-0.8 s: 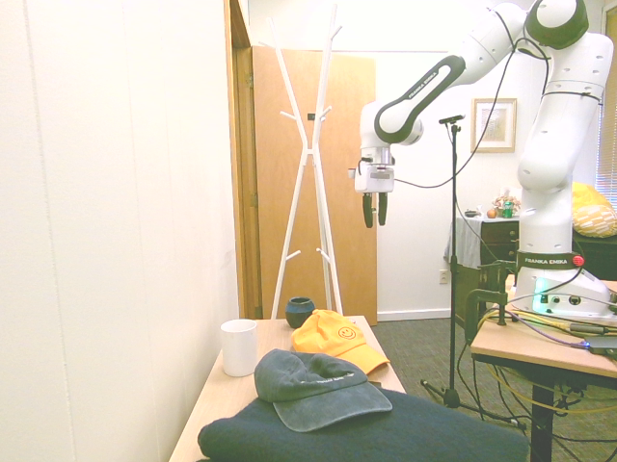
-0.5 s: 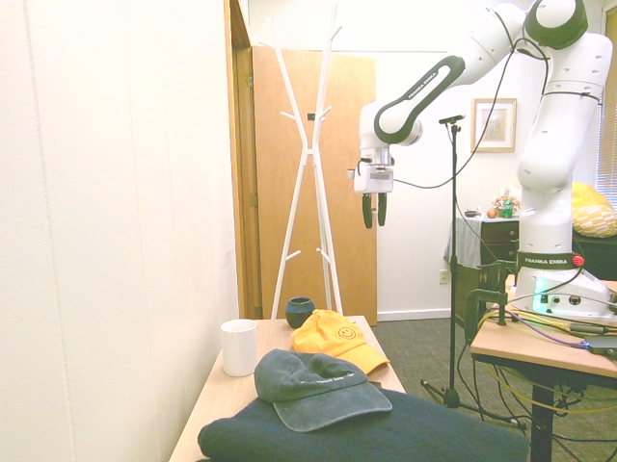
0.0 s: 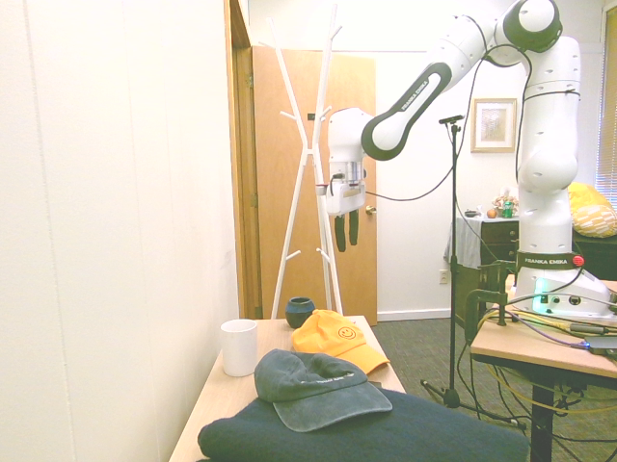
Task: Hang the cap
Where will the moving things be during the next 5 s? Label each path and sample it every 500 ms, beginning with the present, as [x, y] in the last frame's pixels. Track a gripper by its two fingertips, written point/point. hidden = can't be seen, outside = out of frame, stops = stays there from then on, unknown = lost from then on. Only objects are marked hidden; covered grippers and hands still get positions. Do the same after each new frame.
yellow smiley cap: [338, 341] [338, 341] [338, 341] [338, 341] [339, 341] [339, 341] [322, 331] [315, 257] [327, 167] [338, 111] [335, 116]
robot gripper: [341, 251]/[353, 245] [311, 292]/[322, 281] [309, 313]/[321, 299] [312, 319]/[323, 305] [314, 318]/[322, 309] [317, 317]/[320, 313] [308, 302]/[312, 298] [309, 225]/[313, 222] [324, 137]/[327, 134] [338, 81]/[341, 79] [335, 89]/[337, 86]

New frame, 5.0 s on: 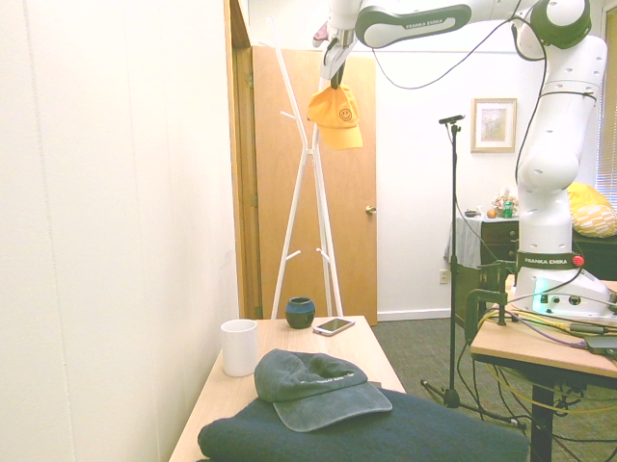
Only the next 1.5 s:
yellow smiley cap: [335, 116] [331, 146] [324, 151] [326, 150]
robot gripper: [335, 89]/[337, 86] [333, 129]/[337, 127] [332, 141]/[338, 135] [332, 149]/[341, 147]

